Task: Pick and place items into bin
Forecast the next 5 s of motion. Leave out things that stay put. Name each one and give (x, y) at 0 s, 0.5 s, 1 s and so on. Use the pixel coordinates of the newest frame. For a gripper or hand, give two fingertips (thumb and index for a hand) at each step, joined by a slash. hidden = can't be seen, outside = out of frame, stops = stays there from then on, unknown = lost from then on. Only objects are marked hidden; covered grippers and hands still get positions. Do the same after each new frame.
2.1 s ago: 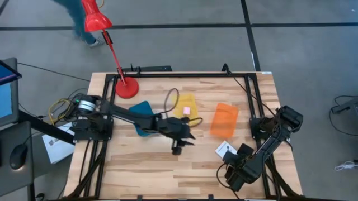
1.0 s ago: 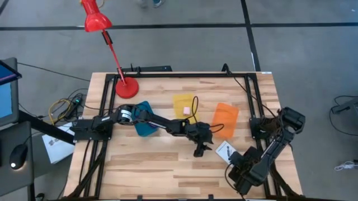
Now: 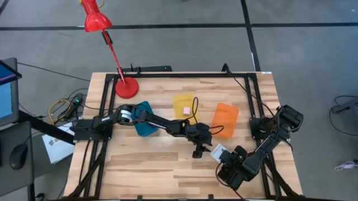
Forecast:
robot's right gripper: (224, 165)/(228, 159) (222, 169)/(226, 164) (223, 171)/(225, 167) (222, 166)/(222, 164) (223, 163)/(223, 163) (227, 167)/(227, 166) (234, 163)/(237, 159) (232, 165)/(234, 161) (230, 166)/(232, 163) (229, 166)/(232, 163) (225, 162)/(228, 159)

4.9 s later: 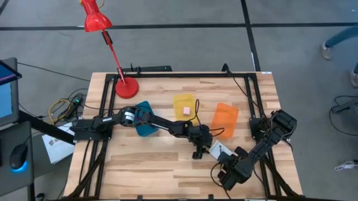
white box: (221, 151) (222, 152) (225, 155) (224, 154) (223, 153) (222, 153) (222, 153) (222, 153) (222, 153) (225, 142) (229, 125)
robot's left gripper: (211, 150)/(209, 155) (213, 152)/(211, 157) (219, 156)/(216, 161) (218, 154)/(216, 159) (218, 155)/(216, 160) (218, 155)/(216, 160) (218, 153)/(216, 158) (217, 151)/(216, 157) (217, 153)/(217, 154) (219, 136)/(219, 137) (225, 119)/(225, 120)
robot's right gripper: (225, 162)/(228, 159) (225, 163)/(227, 160) (224, 165)/(227, 161) (221, 163)/(224, 159) (217, 159)/(220, 155) (214, 158)/(216, 155) (216, 154)/(219, 151) (213, 155)/(216, 151) (213, 157)/(216, 154) (219, 159)/(221, 154) (220, 157)/(222, 152)

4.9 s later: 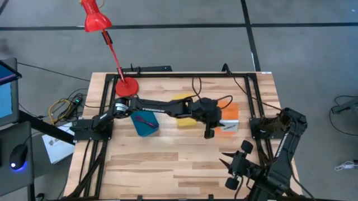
white box: (229, 126) (227, 121) (226, 117) stops
robot's left gripper: (224, 124)/(224, 125) (224, 115)/(224, 116) (222, 117)/(222, 118) (221, 117)/(222, 118) (221, 114)/(221, 118) (220, 104)/(221, 111) (220, 112)/(220, 119) (215, 105)/(215, 114) (167, 86)/(168, 96) (154, 109)/(157, 118) (137, 101)/(139, 109)
robot's right gripper: (220, 157)/(222, 153) (222, 158)/(223, 153) (221, 159)/(223, 154) (221, 158)/(223, 153) (221, 158)/(223, 153) (219, 156)/(222, 151) (220, 156)/(222, 151) (221, 157)/(223, 152) (240, 134)/(241, 128) (229, 148)/(230, 143) (229, 123)/(230, 119)

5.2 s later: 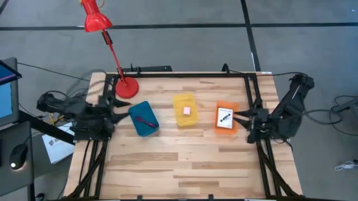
human hand: outside outside outside outside outside outside outside outside outside (1, 178)/(6, 164) (4, 172)/(10, 159)
robot's left gripper: (132, 104)/(132, 113) (135, 107)/(136, 115) (133, 106)/(134, 113) (131, 104)/(133, 111) (134, 107)/(135, 113) (138, 111)/(139, 119) stops
robot's right gripper: (233, 117)/(234, 113) (233, 116)/(234, 111) (232, 118)/(232, 114) (229, 121)/(229, 116) (227, 124)/(227, 120) stops

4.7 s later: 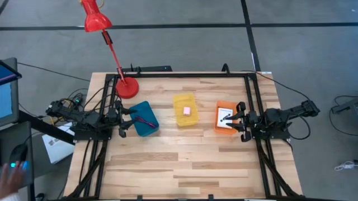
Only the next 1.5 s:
human hand: (1, 178)/(6, 164) (6, 168)/(13, 155) (10, 162)/(17, 149) (10, 162)/(17, 149)

